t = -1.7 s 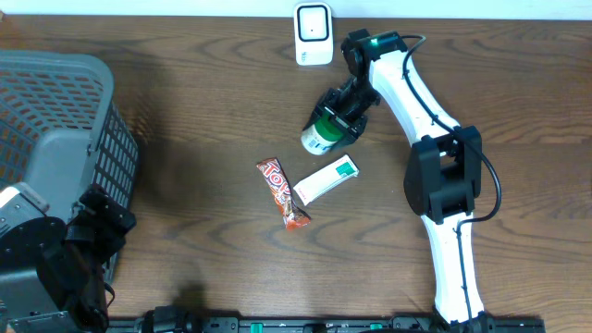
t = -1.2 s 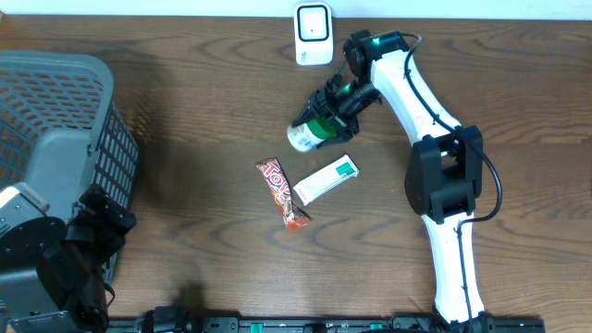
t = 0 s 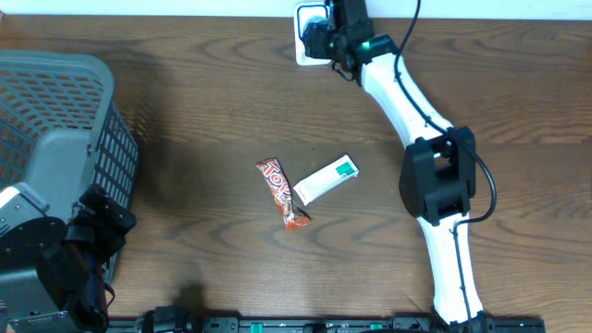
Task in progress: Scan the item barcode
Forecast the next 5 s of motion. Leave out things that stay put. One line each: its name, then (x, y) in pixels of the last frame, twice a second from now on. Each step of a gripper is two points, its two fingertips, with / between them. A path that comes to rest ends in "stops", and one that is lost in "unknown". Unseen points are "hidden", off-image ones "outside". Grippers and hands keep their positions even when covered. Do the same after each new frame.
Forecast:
white bottle with green cap: (319, 30) hidden hidden hidden (399, 67) (542, 119) (568, 165) stops
robot's right gripper: (306, 34)/(330, 35) outside (305, 15)/(330, 15) (300, 35)/(325, 30) (412, 72)/(442, 69) (545, 118)/(573, 133) (554, 147)/(587, 178) (542, 90)/(580, 127) (383, 102)/(430, 113) (371, 186)/(371, 186) (311, 214)/(319, 210)

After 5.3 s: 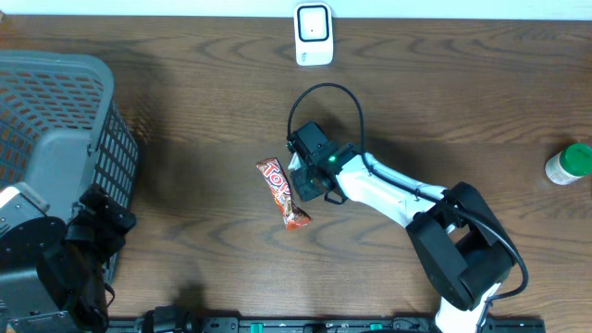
white and green flat box: (320, 169) (329, 161) (332, 155) (331, 155) (329, 156) (322, 158) (316, 159) (311, 162) (319, 152) (319, 132) (334, 142)
robot's right gripper: (304, 185)/(309, 183) (296, 182)/(333, 162) (338, 162)/(367, 134) (335, 173)/(358, 149) (342, 175)/(358, 159) (345, 171)/(357, 162) (337, 181)/(346, 175) (323, 185)/(330, 181) (332, 170)/(337, 168) (328, 142)/(335, 137) (326, 110)/(339, 102)

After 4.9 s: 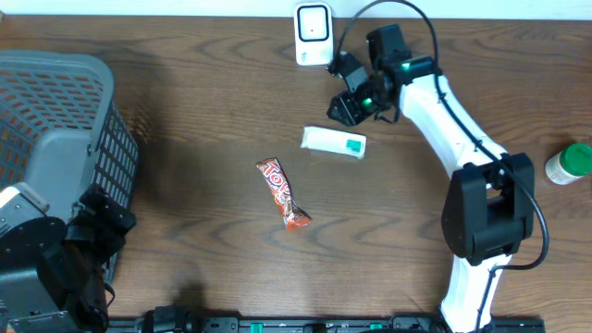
white and green flat box: (334, 142) (334, 142) (334, 142) (333, 138) (331, 135) (306, 143) (290, 142) (305, 98) (321, 51) hidden (329, 24)
robot's right gripper: (328, 112)/(341, 103) (329, 142)/(354, 113) (337, 153)/(354, 127) (343, 157)/(355, 140) (343, 149)/(349, 141) (318, 170)/(324, 165) (299, 156)/(303, 155) (304, 126)/(310, 122) (330, 67)/(338, 62) (347, 20)/(356, 13) (336, 33)/(342, 26)

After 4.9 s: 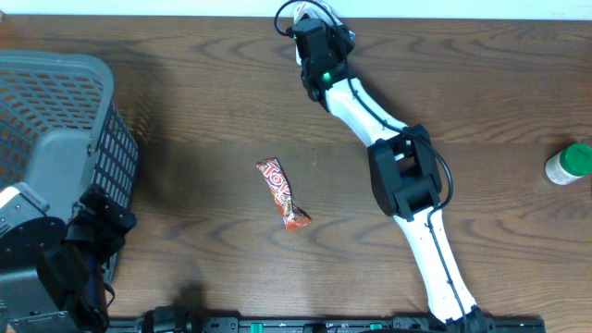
white and green flat box: (327, 22) (337, 31) hidden (521, 122) (535, 132) stops
red patterned snack bar: (282, 193) (282, 193) (282, 193) (282, 193) (282, 193) (282, 193) (281, 194) (280, 195) (282, 196) (273, 188) (268, 179)
robot's right gripper: (337, 35)/(343, 28) (350, 47)/(355, 39) (447, 89)/(458, 85) (514, 131)/(540, 139) (496, 93)/(540, 110) (327, 147)/(367, 141) (277, 221)/(312, 190) (276, 228)/(303, 200) (286, 226)/(304, 208) (286, 225)/(286, 225) (282, 192)/(282, 192)

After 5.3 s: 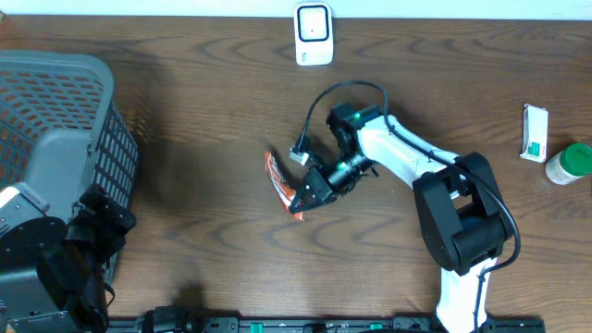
red patterned snack bar: (284, 186) (299, 184) (311, 179) (315, 177) (315, 177) (315, 177) (318, 184) (321, 191) (315, 211) (322, 178) (333, 122)
robot's right gripper: (292, 211)/(292, 211) (307, 213)/(308, 213) (323, 199)/(331, 202) (346, 204)/(359, 207) (326, 187)/(360, 189) (297, 193)/(330, 184) (315, 190)/(315, 190) (320, 204)/(320, 204) (316, 225)/(316, 225) (318, 215)/(318, 215) (329, 123)/(329, 123)

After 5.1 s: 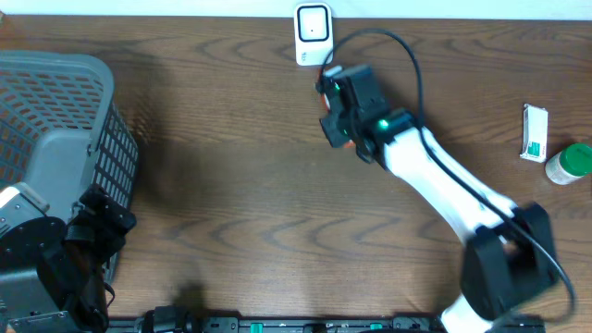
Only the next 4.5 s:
white and green flat box: (535, 132) (535, 132) (535, 132) (535, 132) (535, 132) (539, 135) hidden (556, 144) stops
red patterned snack bar: (335, 111) (336, 71) (337, 31) (344, 52) hidden hidden (523, 155) stops
robot's right gripper: (333, 111)/(333, 111) (341, 31)/(341, 31) (344, 33)/(344, 33) (354, 67)/(354, 67) (404, 115)/(404, 115) (514, 154)/(514, 154) (507, 134)/(555, 144) (485, 90)/(538, 114) (500, 143)/(571, 146) (503, 148)/outside

